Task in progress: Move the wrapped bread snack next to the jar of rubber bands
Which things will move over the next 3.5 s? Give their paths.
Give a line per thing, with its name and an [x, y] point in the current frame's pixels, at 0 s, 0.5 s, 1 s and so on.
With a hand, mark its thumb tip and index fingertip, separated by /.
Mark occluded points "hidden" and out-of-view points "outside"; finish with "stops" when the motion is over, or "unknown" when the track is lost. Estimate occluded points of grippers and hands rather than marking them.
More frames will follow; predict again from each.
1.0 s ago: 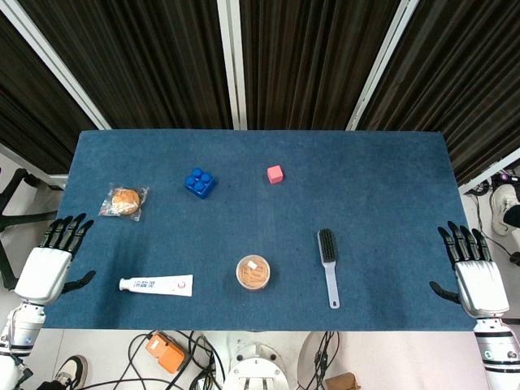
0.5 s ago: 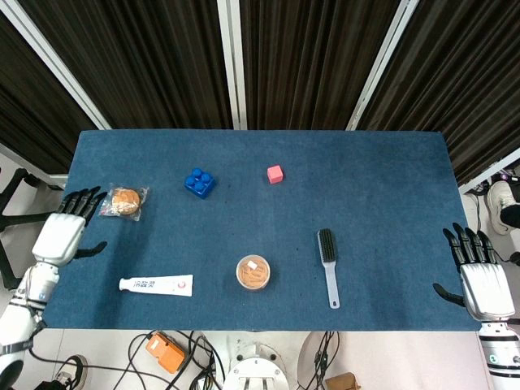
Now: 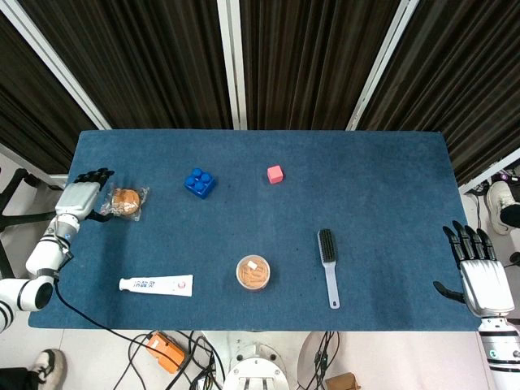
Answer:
wrapped bread snack: [124, 202] [124, 202] [140, 188] [222, 203] [254, 226] [253, 232] stops
left robot hand: [111, 215]/[113, 172] [116, 217]/[120, 187] [134, 202]/[136, 175] [210, 214]/[221, 187] [241, 238]/[259, 206] [235, 246]/[260, 204] [173, 247]/[184, 196] [97, 249]/[85, 195]

